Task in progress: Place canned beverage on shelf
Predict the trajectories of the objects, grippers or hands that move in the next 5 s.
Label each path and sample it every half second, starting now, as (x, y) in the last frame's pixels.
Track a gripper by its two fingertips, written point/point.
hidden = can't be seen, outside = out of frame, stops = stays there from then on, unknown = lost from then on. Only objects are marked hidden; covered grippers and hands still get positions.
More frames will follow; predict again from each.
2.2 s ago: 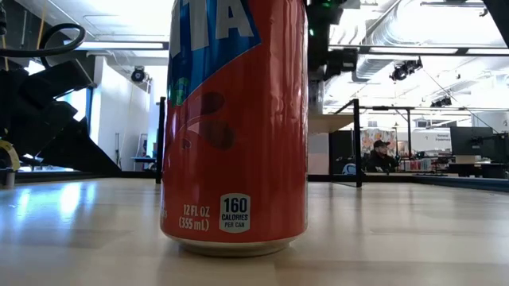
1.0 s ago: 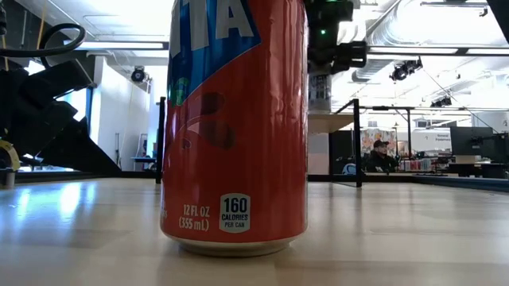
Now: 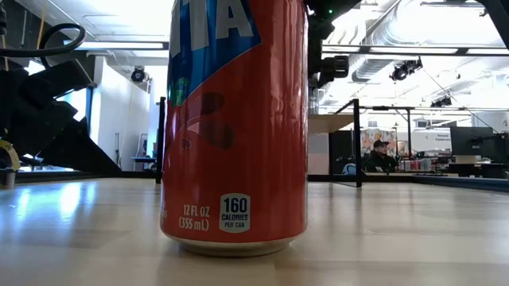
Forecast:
robot's left gripper: (105, 166)/(120, 172) (105, 166)/(120, 172) (105, 166)/(120, 172) (105, 168)/(119, 172) (104, 168)/(119, 173) (93, 184)/(104, 190) stops
robot's right gripper: (299, 86)/(318, 87) (296, 87)/(319, 87) (301, 68)/(324, 69) (298, 68)/(330, 71) (305, 68)/(339, 69) (348, 61)/(396, 64) (439, 12)/outside (488, 26)/outside outside outside outside

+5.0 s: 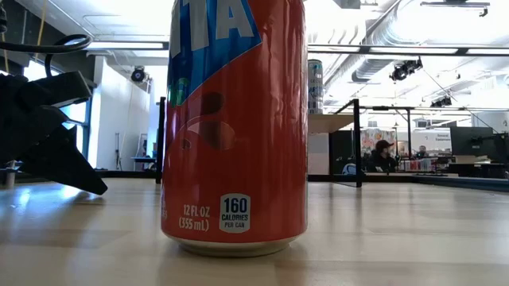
white Celsius Arctic Vibe can: hidden hidden hidden hidden hidden (443, 87) (407, 104) (361, 124) (324, 141) (321, 142) (320, 142)
robot's right gripper: outside outside outside outside outside (471, 55)/outside (339, 72)/(367, 78) (318, 101)/(341, 105) (313, 115)/(336, 118) (308, 115)/(334, 118) (312, 107)/(349, 108)

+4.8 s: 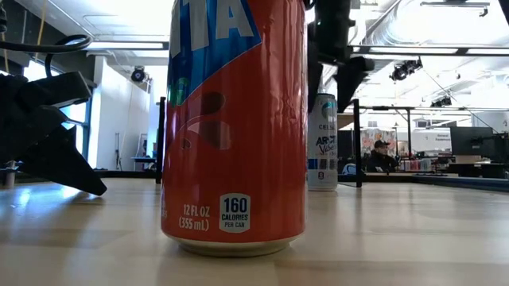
white Celsius Arctic Vibe can: (320, 142) (320, 142) (320, 142) (317, 139) (315, 136) (313, 129) (317, 105) (320, 81) (323, 62) (322, 66) (320, 73)
robot's right gripper: (309, 112)/(339, 114) (308, 103)/(354, 108) (309, 115)/(354, 128) (298, 122)/(338, 132) (302, 128)/(325, 135) (296, 109)/(320, 115) (296, 61)/(321, 67) (312, 45)/(336, 49) (313, 52)/(336, 55) (315, 55)/(337, 59) (312, 63)/(333, 66)

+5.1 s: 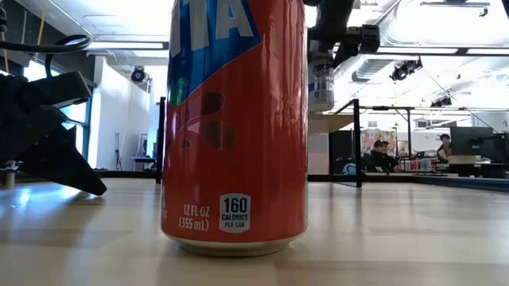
robot's right gripper: (311, 64)/(332, 67) (310, 71)/(331, 73) (307, 71)/(329, 73) (308, 73)/(330, 76) (308, 76)/(331, 80) (306, 76)/(334, 80) (302, 75)/(338, 78) (321, 76)/(367, 84) (347, 39)/(410, 69) (357, 22)/(422, 69) (309, 1)/(387, 70)

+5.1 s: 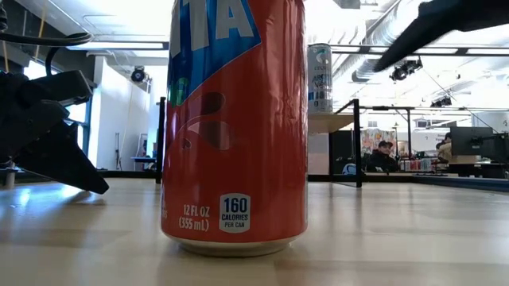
red Fanta can: (235, 119) (235, 119) (235, 119) (235, 119) (235, 119) (235, 119) (235, 119) (228, 118) (199, 113) stops
robot's right gripper: outside/(374, 71) outside/(381, 75) outside/(379, 63) outside/(414, 46) outside outside outside/(312, 55) outside/(264, 63) outside/(238, 29) outside outside/(341, 22)

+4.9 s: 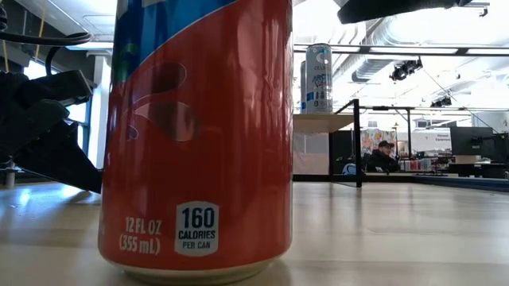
robot's right gripper: outside/(338, 18) outside/(341, 32) outside/(318, 37) outside/(320, 24) outside/(345, 26) outside/(344, 39) outside/(339, 48) outside/(331, 23) outside outside outside/(293, 34)

